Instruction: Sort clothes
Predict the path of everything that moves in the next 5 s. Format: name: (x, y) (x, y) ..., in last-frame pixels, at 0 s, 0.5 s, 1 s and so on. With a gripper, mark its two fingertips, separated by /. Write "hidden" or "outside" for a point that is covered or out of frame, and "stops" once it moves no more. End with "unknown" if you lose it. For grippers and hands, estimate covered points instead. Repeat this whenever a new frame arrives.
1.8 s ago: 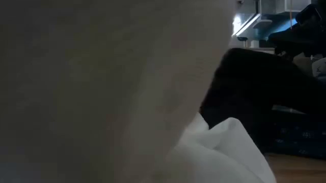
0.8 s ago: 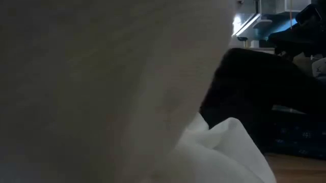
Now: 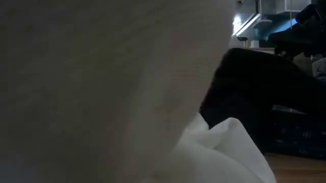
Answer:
right gripper: (268, 39)/(276, 51) (265, 27)/(275, 40) (261, 14)/(274, 29) (257, 17)/(266, 26) (253, 41)/(248, 34) (259, 66)/(246, 57) (264, 77)/(251, 72) (259, 75)/(253, 72) (252, 57)/(250, 55) (245, 36)/(245, 34) (240, 22)/(241, 19)

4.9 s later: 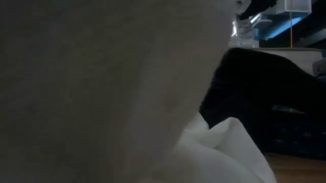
white sock: (243, 29) (240, 36) (237, 42) hidden hidden hidden hidden hidden hidden hidden hidden
white sock with dark markings: (320, 67) (320, 67) (320, 67) (320, 67) (320, 67) (320, 67) (320, 69) (320, 70) (300, 44) (258, 23) (242, 33)
right gripper: (239, 19)/(241, 17) (240, 33)/(240, 30) (241, 46)/(239, 43) outside outside outside outside outside outside (255, 15)/(253, 12) (240, 33)/(238, 30)

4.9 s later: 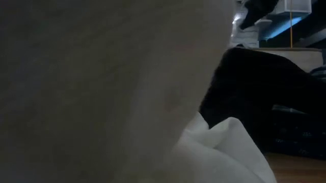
white sock with dark markings: (243, 32) (234, 41) hidden hidden hidden hidden hidden hidden hidden hidden hidden
off-white sock: (107, 86) (107, 86) (107, 86) (107, 86) (107, 86) (107, 86) (107, 86) (118, 82) (178, 34) (212, 24) (230, 37)
right gripper: (241, 29)/(239, 26) (236, 47)/(234, 44) (232, 24)/(224, 19) outside outside outside outside outside outside outside (238, 24)/(236, 22)

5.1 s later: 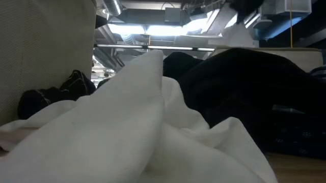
white sock with printed lettering: (112, 117) (112, 117) (112, 117) (112, 117) (112, 117) (111, 116) (107, 110) (117, 82) (116, 41) (120, 39) (129, 61)
plain white sock: (166, 142) (166, 142) (166, 142) (166, 142) (166, 142) (166, 144) (165, 148) (161, 125) (180, 66) (190, 46) (190, 57)
right gripper: (238, 24)/(236, 22) (239, 51)/(231, 46) (221, 37)/(214, 33) (181, 22)/(182, 17) (142, 50)/(159, 46) (114, 80)/(142, 76) (128, 104)/(147, 96) (136, 51)/(146, 47) outside outside outside

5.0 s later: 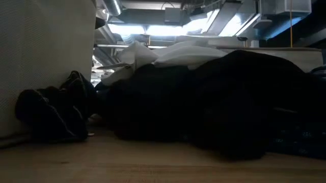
white sock with printed lettering: (130, 62) (131, 63) (133, 66) (163, 50) (197, 31) (222, 24) (238, 28) (253, 33) hidden hidden hidden
right gripper: outside outside (147, 64)/(145, 60) outside outside outside outside (256, 19)/(254, 17) (256, 32)/(252, 29) (254, 47)/(247, 43) (219, 26)/(217, 16)

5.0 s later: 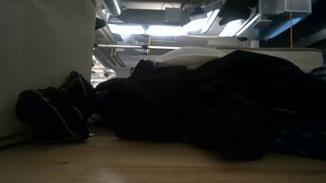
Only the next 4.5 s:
plain white sock: (190, 58) (190, 58) (190, 58) (193, 59) (205, 41) (223, 35) (247, 45) hidden hidden hidden
right gripper: (220, 24)/(218, 15) (204, 46)/(208, 21) (208, 55)/(205, 49) (206, 50)/(210, 51) (212, 17)/(214, 14) (230, 14)/(231, 11) (241, 41)/(238, 38) (243, 55)/(235, 50) (233, 48)/(225, 43) (222, 41)/(215, 36)

